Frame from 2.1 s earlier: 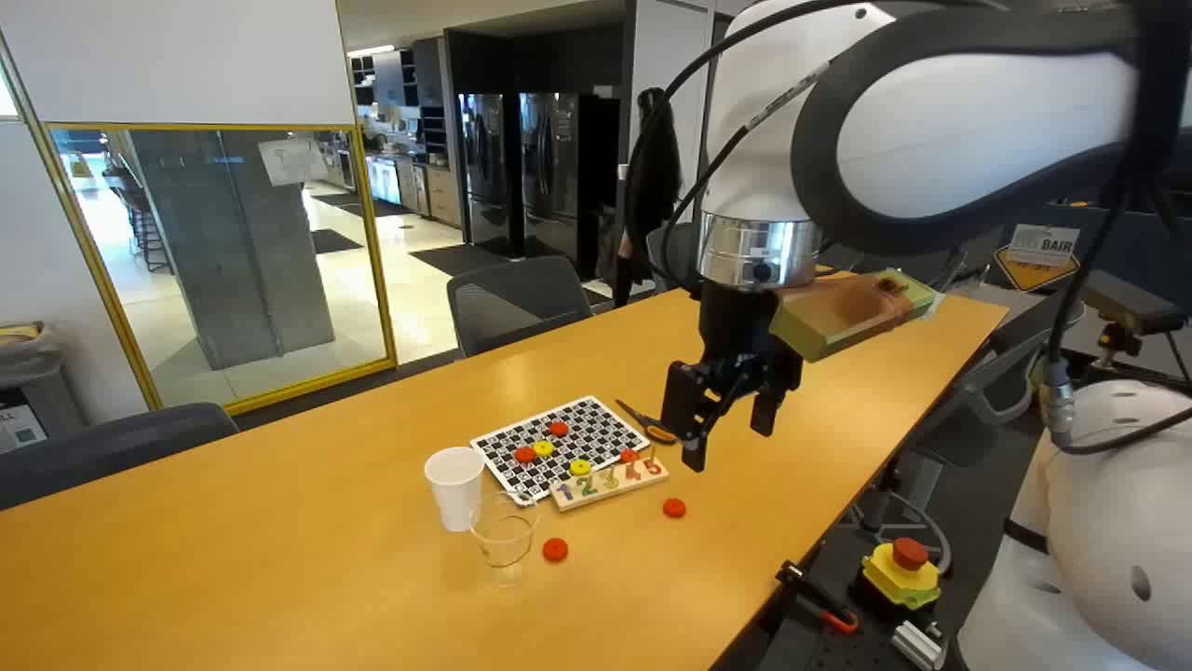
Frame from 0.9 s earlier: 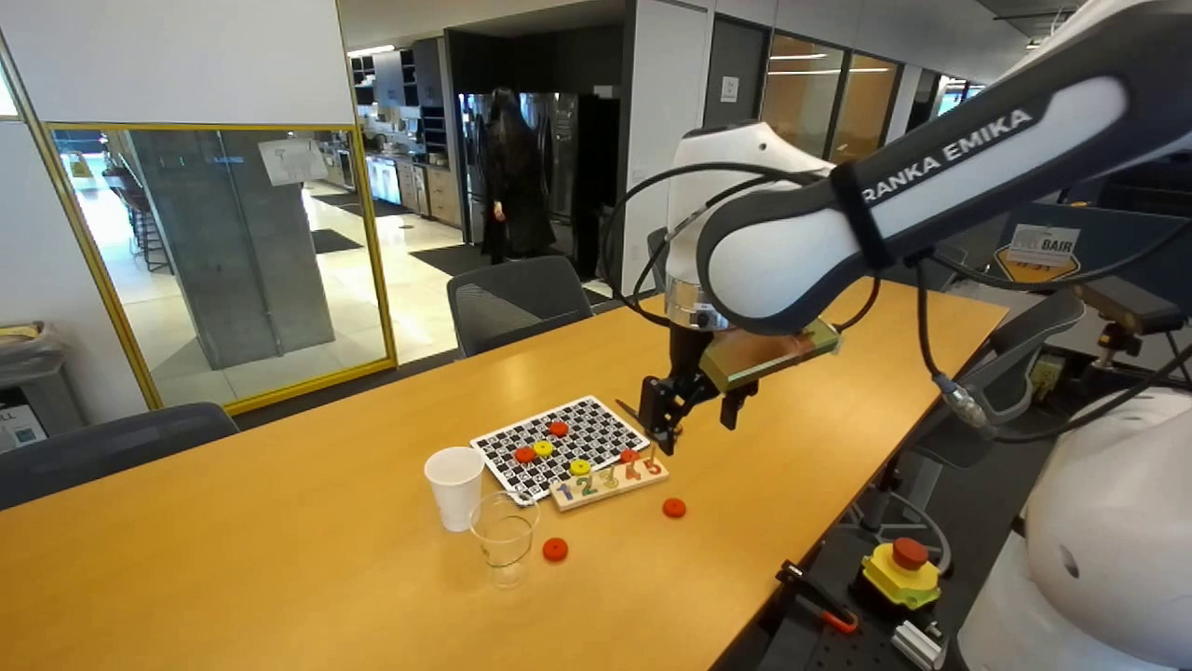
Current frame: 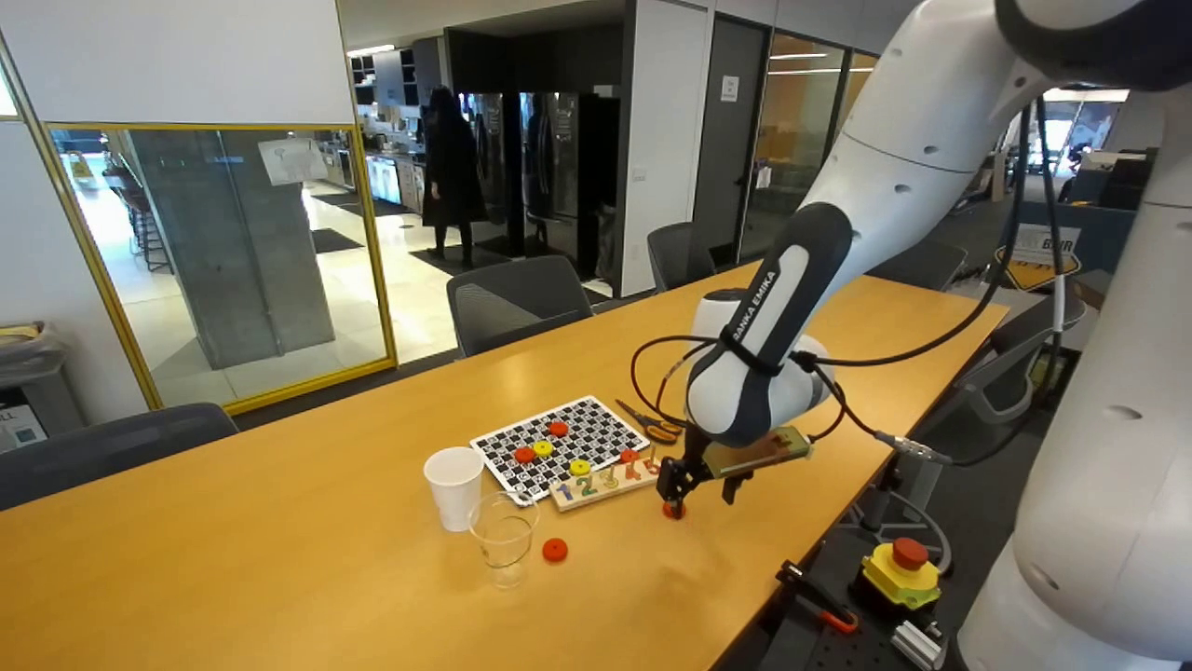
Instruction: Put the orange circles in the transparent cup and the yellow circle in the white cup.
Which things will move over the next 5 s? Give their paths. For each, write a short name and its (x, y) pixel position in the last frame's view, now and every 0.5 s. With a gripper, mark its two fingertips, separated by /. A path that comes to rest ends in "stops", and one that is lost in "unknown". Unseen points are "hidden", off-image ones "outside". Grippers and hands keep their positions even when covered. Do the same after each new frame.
orange ring: (674, 507) (674, 507) (674, 507) (674, 507) (674, 507) (675, 507) (679, 509) (681, 509) (635, 478) (568, 468) (525, 476)
gripper: (726, 500)/(678, 514) (726, 520)/(681, 535) (720, 511)/(675, 527) (710, 506)/(667, 521) (705, 506)/(663, 520) (701, 502)/(659, 517) (694, 507)/(671, 515) (695, 509)/(676, 516) (645, 477)/(626, 487) (575, 464)/(555, 477) (536, 471)/(517, 485)

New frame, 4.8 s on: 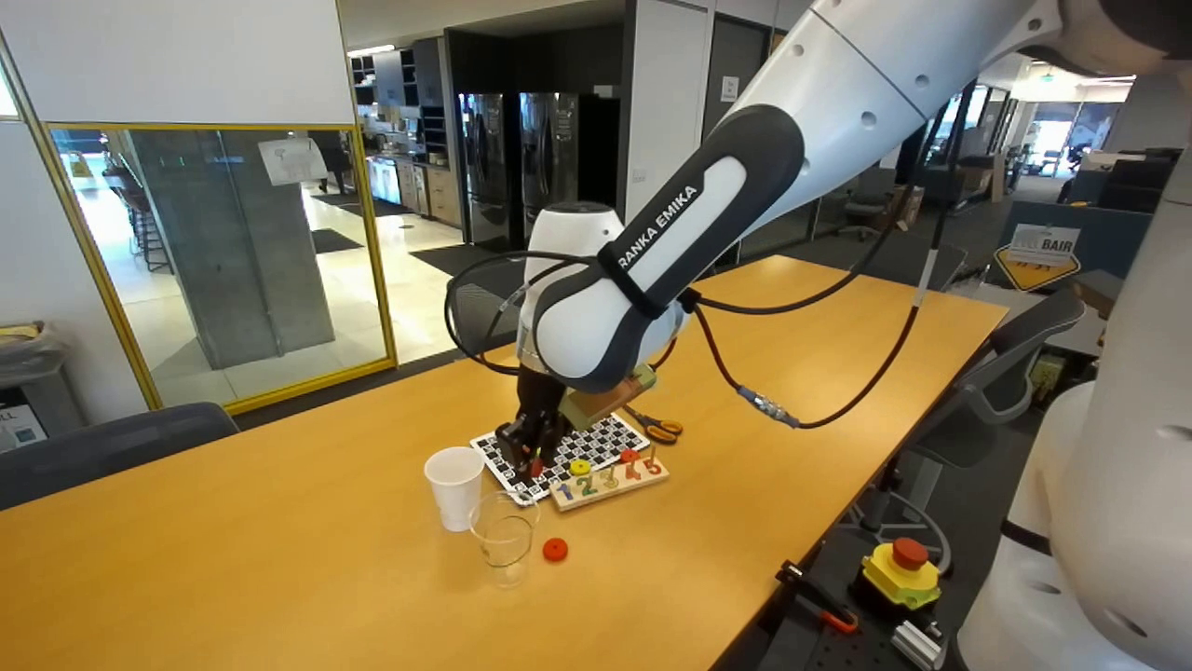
orange ring: (533, 468) (514, 488) (505, 505) (506, 548) (507, 574) stops
gripper: (546, 464)/(526, 478) (526, 486)/(506, 500) (517, 503)/(498, 517) (524, 497)/(490, 522) (528, 474)/(492, 511) (553, 462)/(544, 502) (561, 485)/(564, 527) (568, 514)/(574, 558) (566, 522)/(573, 565) (559, 525)/(565, 568) (558, 532)/(562, 567)

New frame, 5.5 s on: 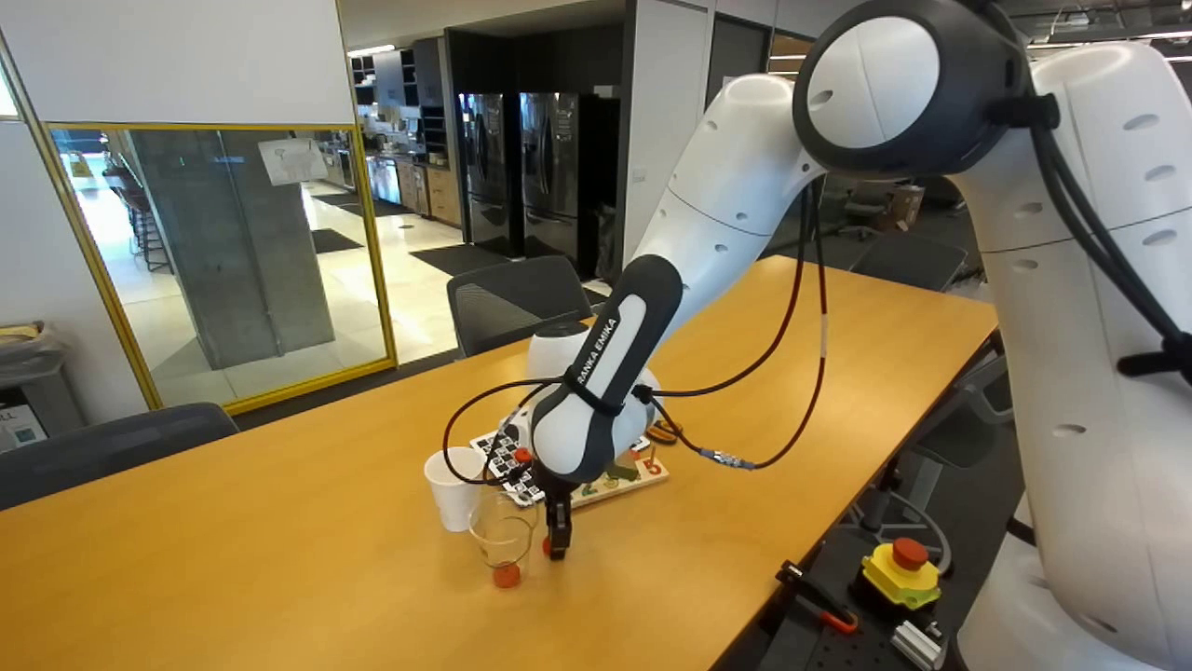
orange ring: (553, 546) (562, 510) (546, 487) (530, 499) (521, 529) (513, 559) (510, 568) stops
gripper: (556, 536)/(558, 555) (571, 504)/(571, 523) (551, 470)/(550, 491) (521, 482)/(518, 503) (514, 493)/(511, 514) (513, 474)/(506, 514) (536, 424)/(516, 461) (582, 428)/(548, 455) (592, 451)/(550, 469) stops

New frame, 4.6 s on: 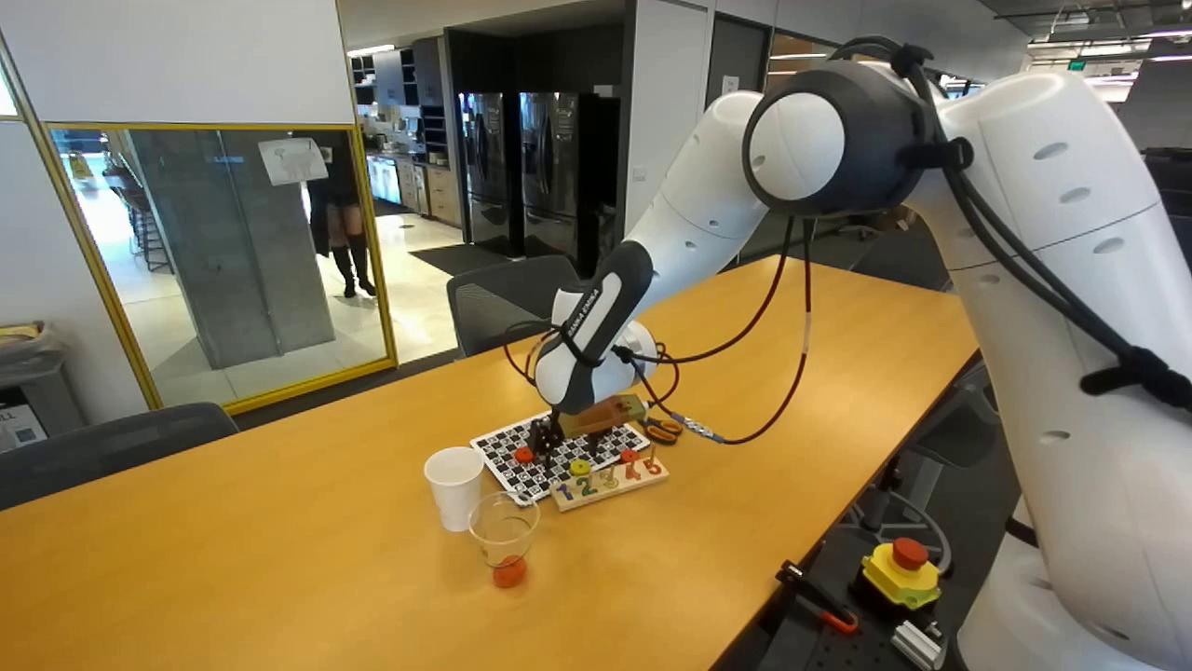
yellow ring: (581, 468) (581, 468) (581, 468) (573, 462) (564, 455) (543, 447) (497, 434) (462, 437) (460, 453) hidden hidden
gripper: (591, 454)/(549, 466) (597, 454)/(555, 466) (600, 459)/(557, 470) (594, 464)/(563, 472) (587, 464)/(568, 468) (551, 436)/(532, 441) (503, 422)/(482, 430) (473, 429)/(451, 438) (471, 445)/(448, 455) (494, 423)/(452, 440) (536, 409)/(489, 422)

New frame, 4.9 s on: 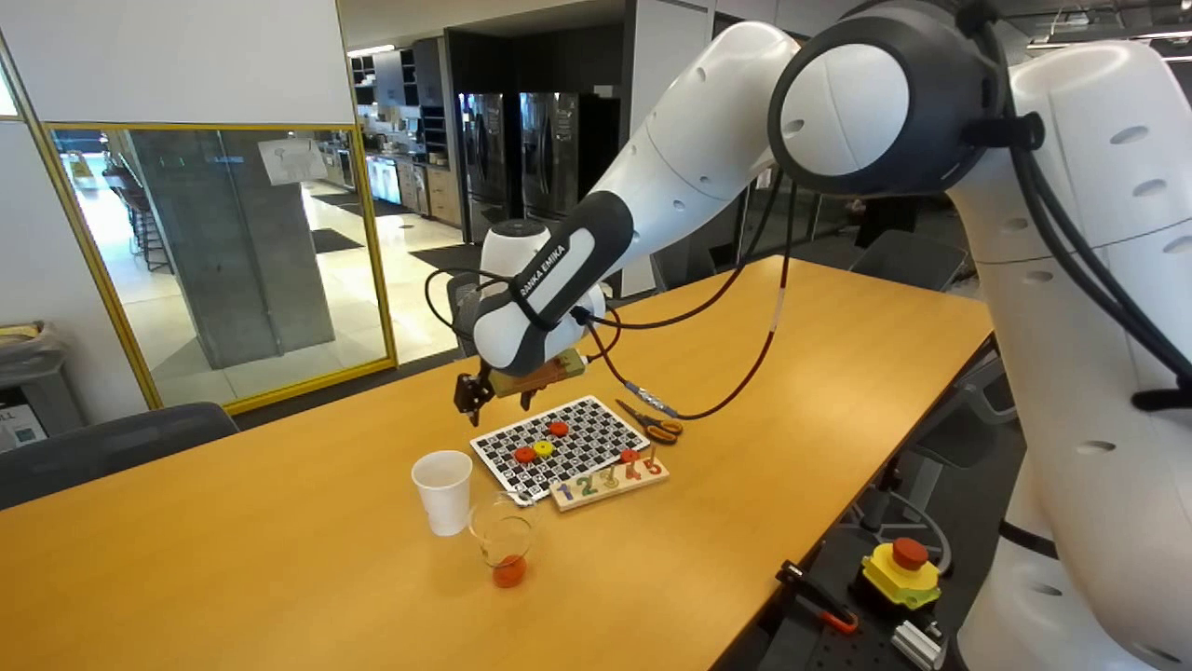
gripper: (525, 407)/(478, 422) (545, 432)/(496, 438) (527, 451)/(479, 443) (524, 460)/(483, 445) (529, 454)/(490, 437) (537, 458)/(499, 441) (541, 461)/(504, 443) (544, 459)/(508, 441) (534, 457)/(516, 448) (534, 458)/(516, 451) (531, 434)/(510, 432)

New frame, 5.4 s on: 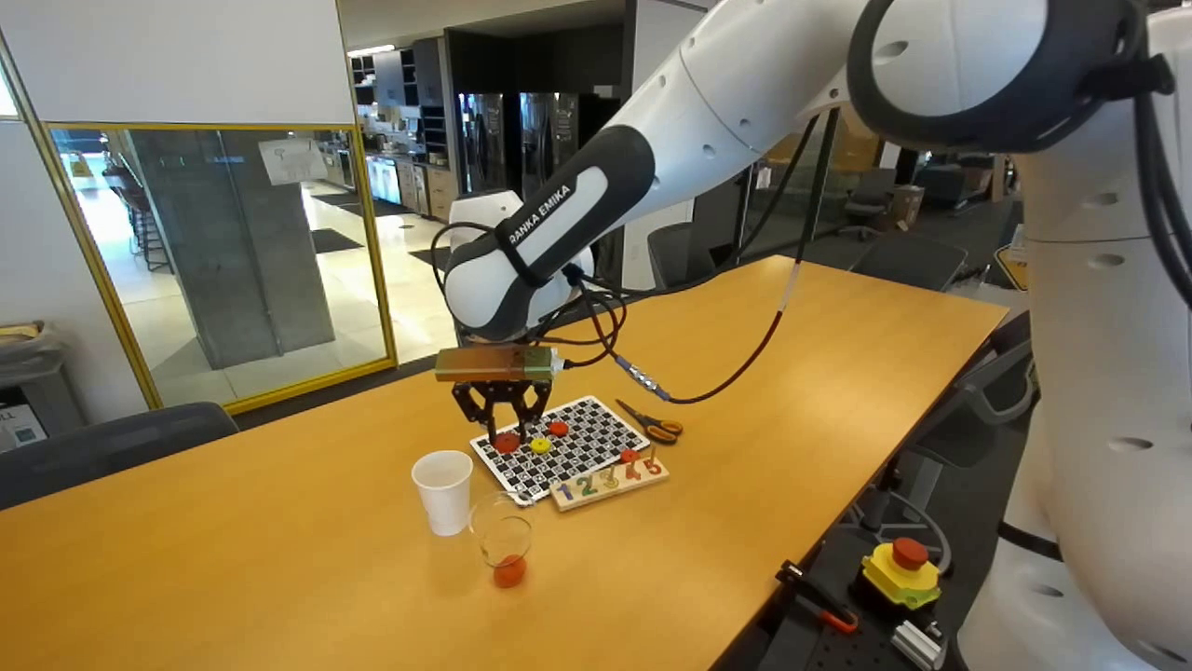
orange ring: (507, 442) (511, 488) (517, 514) (509, 518) (509, 535) (509, 552) stops
gripper: (524, 439)/(498, 440) (528, 484)/(499, 489) (534, 513)/(505, 521) (522, 508)/(493, 514) (533, 506)/(492, 518) (540, 484)/(481, 505) (540, 420)/(484, 434) (567, 427)/(517, 436) (563, 444)/(515, 450) stops

